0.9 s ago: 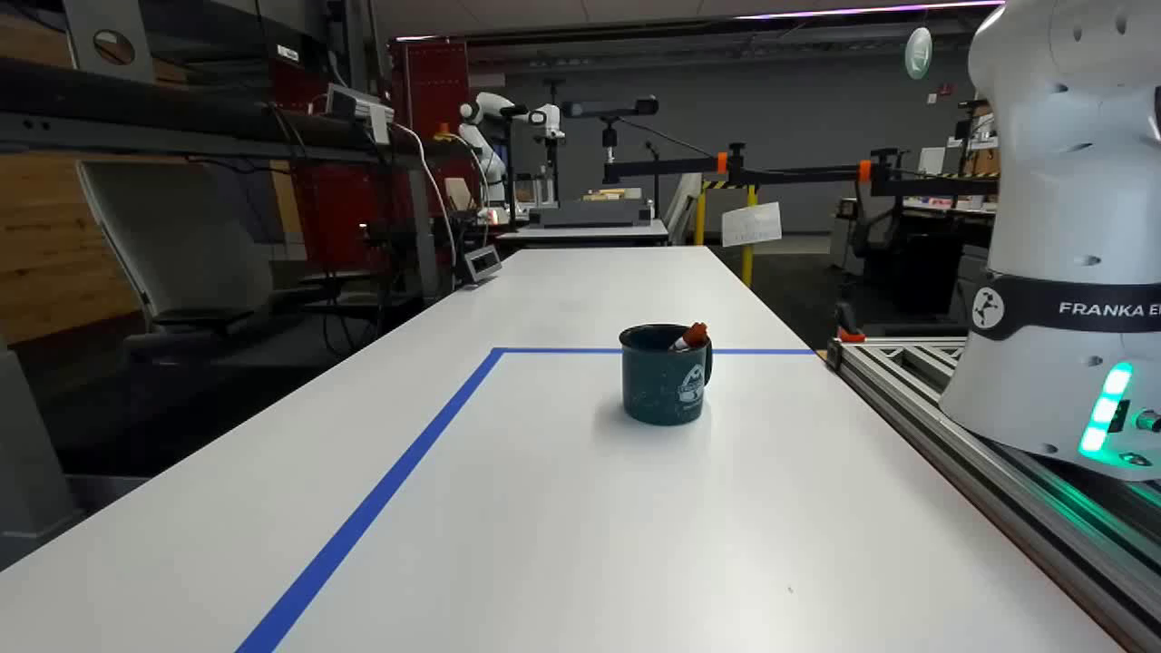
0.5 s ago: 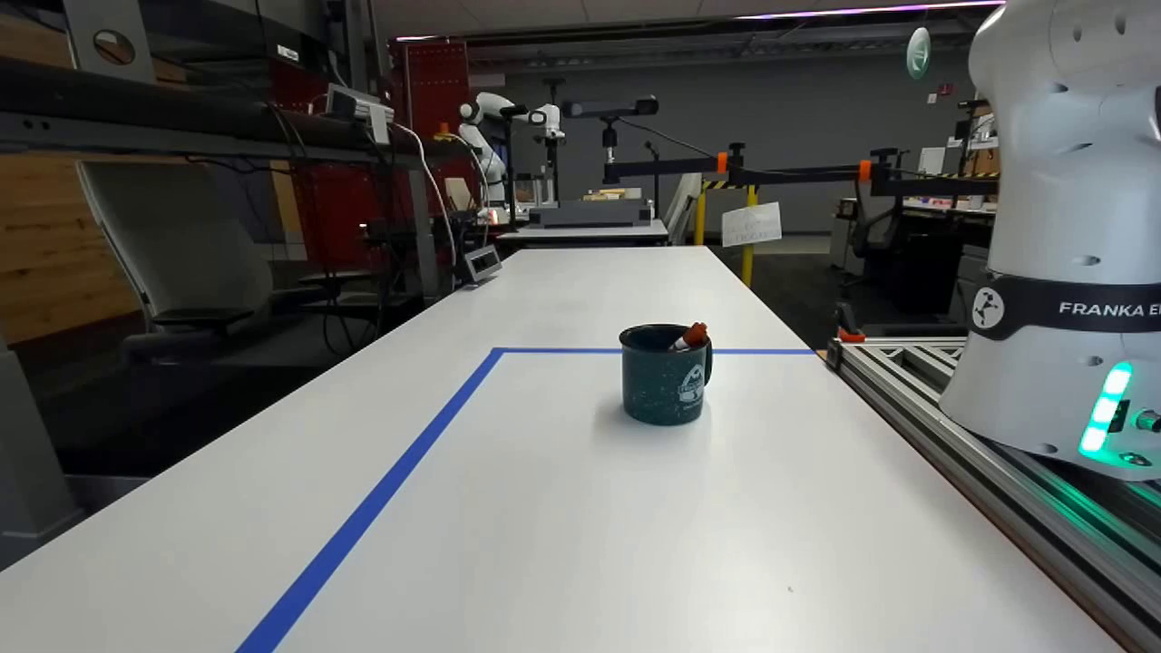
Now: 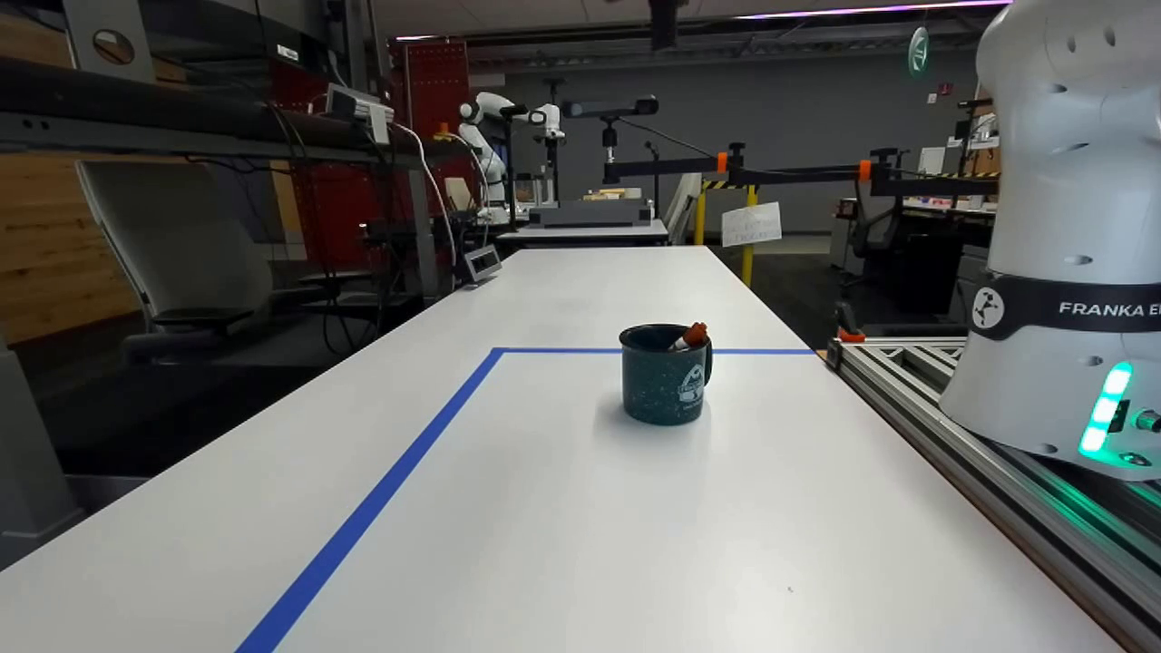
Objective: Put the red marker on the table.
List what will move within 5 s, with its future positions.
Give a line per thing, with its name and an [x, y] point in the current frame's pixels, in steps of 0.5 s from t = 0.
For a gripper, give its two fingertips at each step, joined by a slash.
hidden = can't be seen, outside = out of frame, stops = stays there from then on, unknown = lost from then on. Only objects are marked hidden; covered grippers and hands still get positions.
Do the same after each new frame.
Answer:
gripper: [662, 54]/[621, 9] [629, 159]/[579, 147] [643, 218]/[603, 222] [658, 248]/[632, 258] [658, 254]/[632, 265] [667, 270]/[643, 284] [668, 292]/[649, 308] [667, 314]/[659, 322] [667, 322]/[663, 329] [674, 333]/[672, 340] [674, 341]/[672, 348]

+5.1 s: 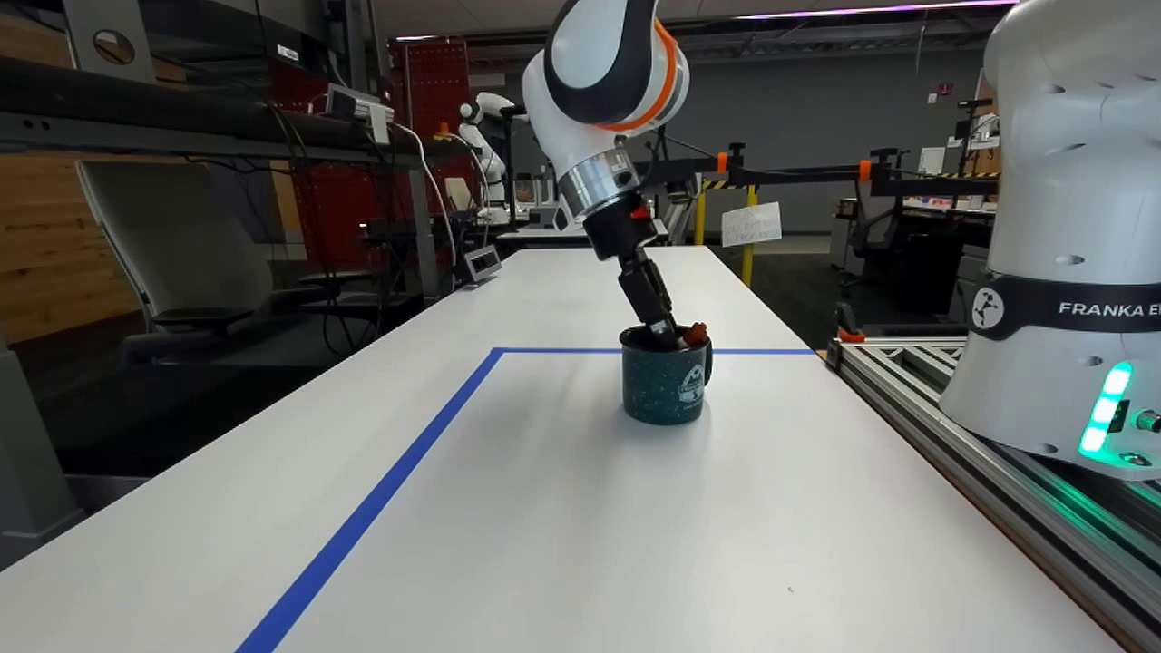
red marker: [669, 359] [666, 351] [661, 336] [646, 283] [605, 282] [600, 330] [605, 354] stops
gripper: [674, 343]/[672, 350] [678, 357]/[677, 362] [670, 336]/[670, 339] [658, 274]/[657, 276] [608, 282]/[605, 284] [608, 335]/[605, 338] [617, 349]/[613, 354] [613, 299]/[601, 308] [620, 259]/[606, 270] [618, 255]/[615, 263] [618, 253]/[616, 261]

